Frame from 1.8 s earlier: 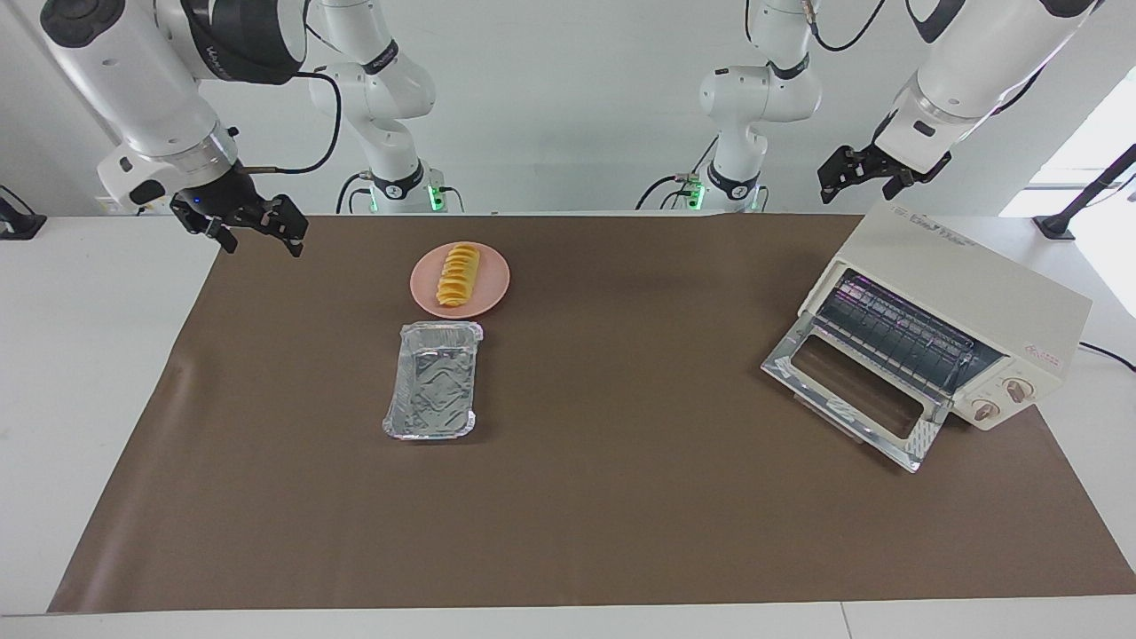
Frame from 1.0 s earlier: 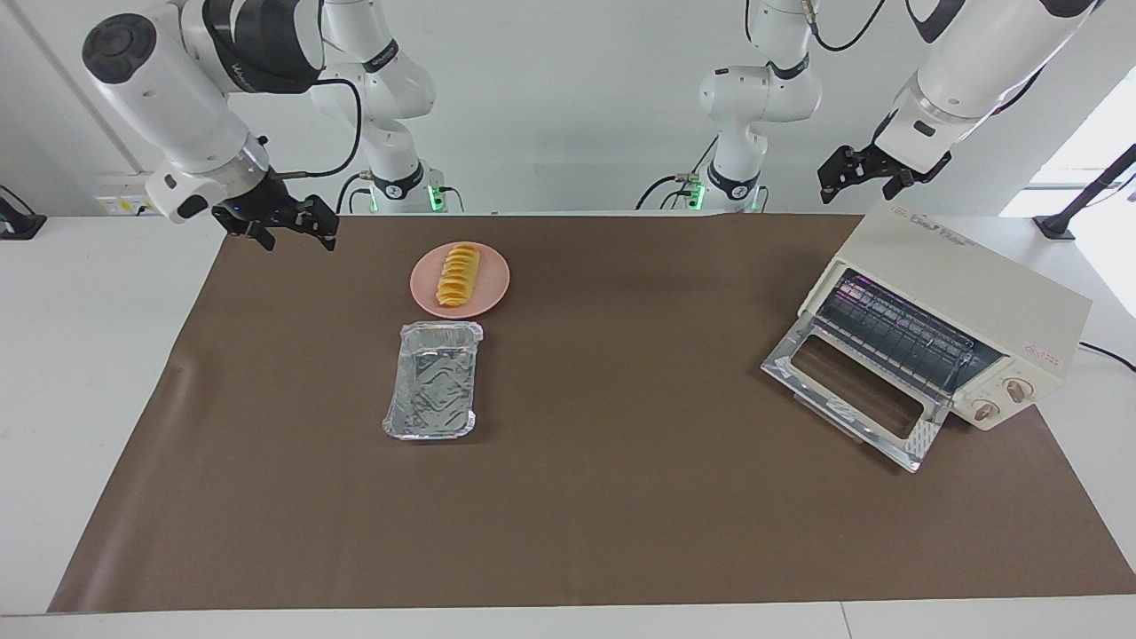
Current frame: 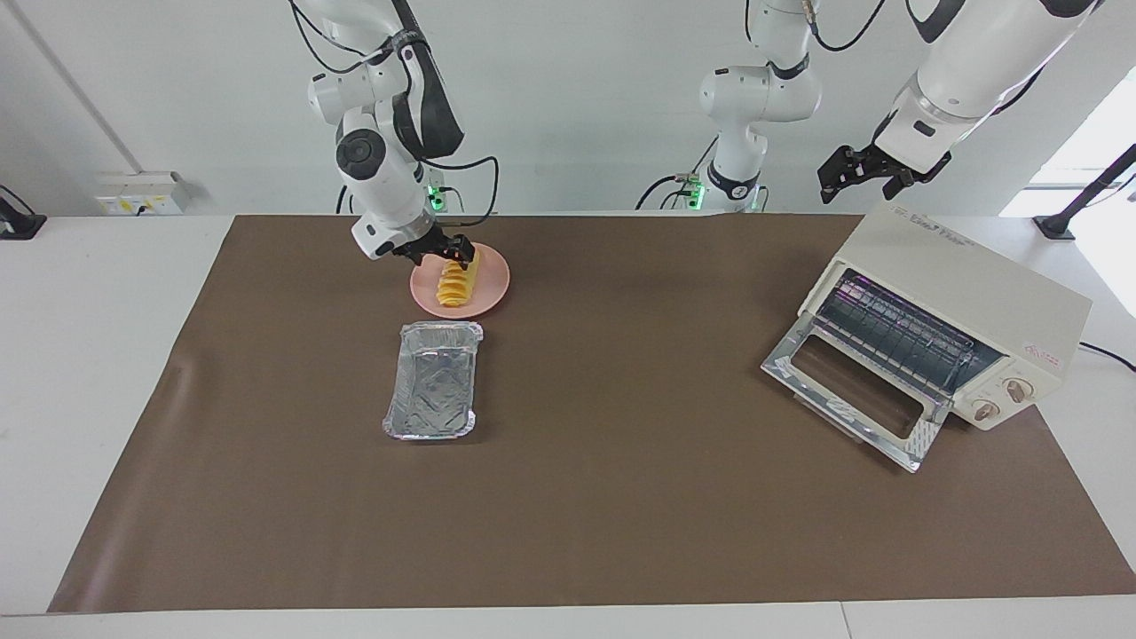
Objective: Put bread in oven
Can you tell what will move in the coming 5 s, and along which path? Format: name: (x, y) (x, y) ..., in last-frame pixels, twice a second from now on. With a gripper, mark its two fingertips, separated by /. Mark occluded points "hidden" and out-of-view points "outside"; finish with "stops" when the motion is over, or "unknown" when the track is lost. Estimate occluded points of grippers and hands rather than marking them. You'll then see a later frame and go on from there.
yellow ridged bread: (458, 275) (458, 276) (450, 289) (434, 311) (442, 350) (446, 364) (450, 379) (453, 388) (453, 385) (457, 386) (524, 363)
aluminium foil tray: (435, 380) (435, 380) (435, 380) (435, 380) (435, 380) (436, 379) (438, 379) (440, 380) (440, 380) (446, 380) (516, 357)
robot's right gripper: (434, 266)/(474, 271) (454, 275)/(470, 277) (454, 265)/(459, 266) (430, 306)/(434, 306) (441, 357)/(445, 357) (445, 371)/(450, 371) (439, 372)/(455, 370) (403, 370)/(451, 363) (384, 372)/(423, 370) (411, 371)/(412, 371) (466, 346)/(467, 346)

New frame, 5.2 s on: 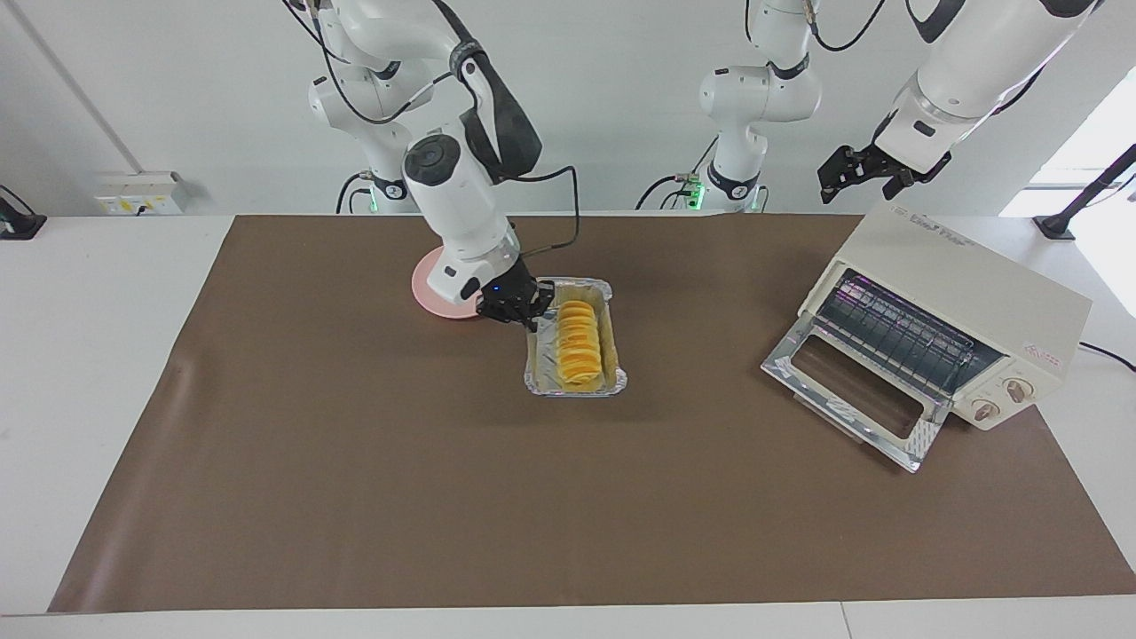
yellow ridged bread: (579, 343) (637, 350) (648, 376) (648, 382) (642, 386) stops
aluminium foil tray: (573, 337) (633, 344) (643, 371) stops
robot's left gripper: (829, 198)/(887, 194) (829, 198)/(887, 194) (829, 198)/(887, 194) (829, 198)/(887, 194) (827, 202)/(885, 198) (802, 229)/(862, 229) (701, 315)/(760, 317) (602, 345)/(652, 344) (571, 363)/(618, 361) (577, 375)/(605, 372) (591, 374)/(592, 374)
robot's right gripper: (528, 330)/(529, 329) (597, 349)/(598, 348) (610, 364)/(611, 364) (603, 370)/(604, 370) (593, 373)/(603, 371) (570, 350)/(618, 340) (478, 309)/(533, 295) (364, 275)/(423, 264) (322, 263)/(384, 256) (301, 264)/(363, 260) (290, 265)/(352, 262)

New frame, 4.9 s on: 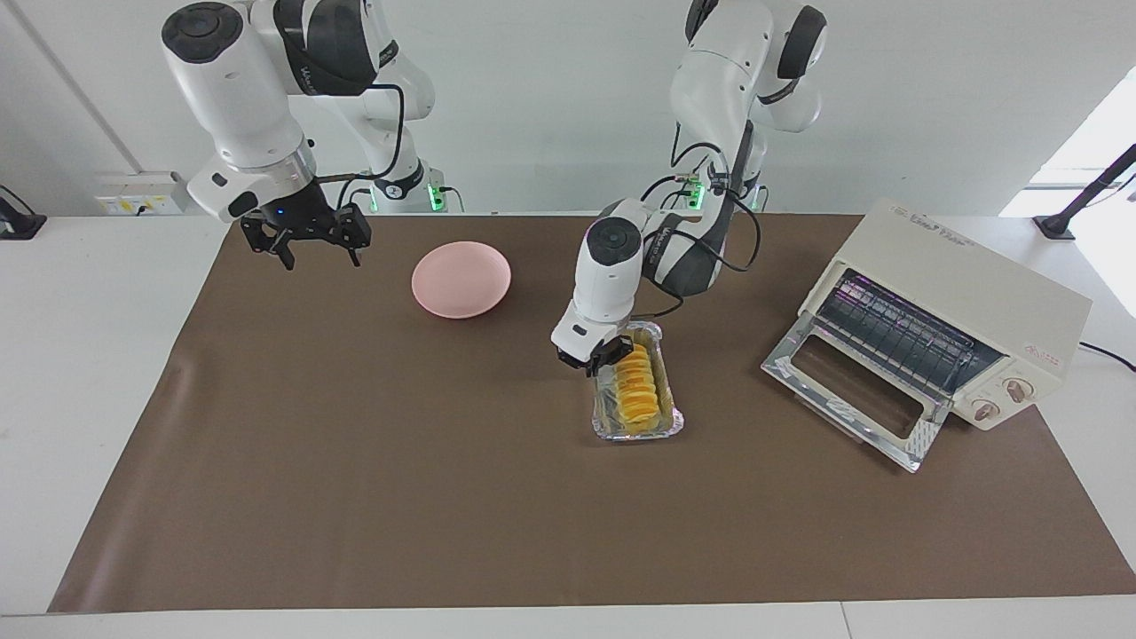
yellow ridged bread: (635, 385) (670, 378) (796, 381) (852, 359) (871, 351) (890, 333) (893, 326) stops
aluminium foil tray: (634, 382) (673, 376) (798, 380) (856, 360) (876, 352) (892, 335) (894, 329) stops
robot's left gripper: (588, 375)/(593, 375) (621, 372)/(622, 372) (767, 389)/(768, 388) (819, 377)/(819, 376) (848, 369)/(848, 368) (869, 353)/(869, 352) (867, 343)/(868, 343) (870, 342)/(871, 341) (869, 343)/(872, 340) (860, 360)/(890, 326) (852, 370)/(897, 339)
robot's right gripper: (293, 265)/(355, 262) (278, 263)/(339, 263) (279, 262)/(340, 264) (275, 246)/(338, 248) (270, 230)/(334, 232) stops

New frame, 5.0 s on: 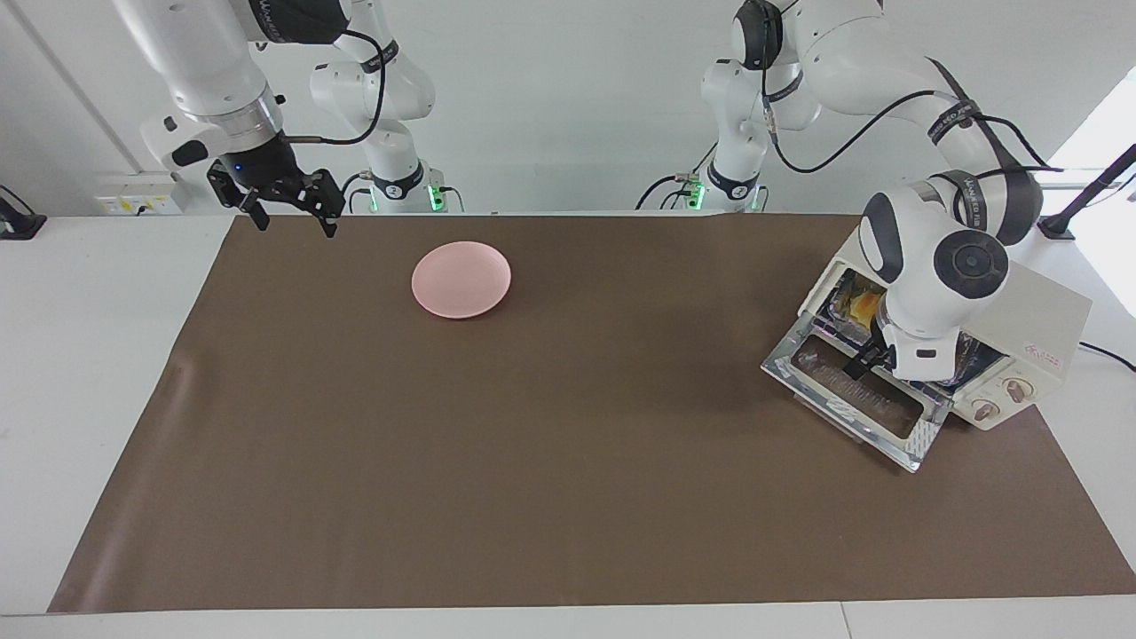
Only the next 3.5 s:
robot's left gripper: (853, 370)/(897, 339) (856, 304)/(912, 288) (863, 241)/(921, 236) (852, 224)/(909, 223) (846, 217)/(903, 216) (852, 227)/(909, 225) (833, 231)/(893, 233) (842, 240)/(902, 240)

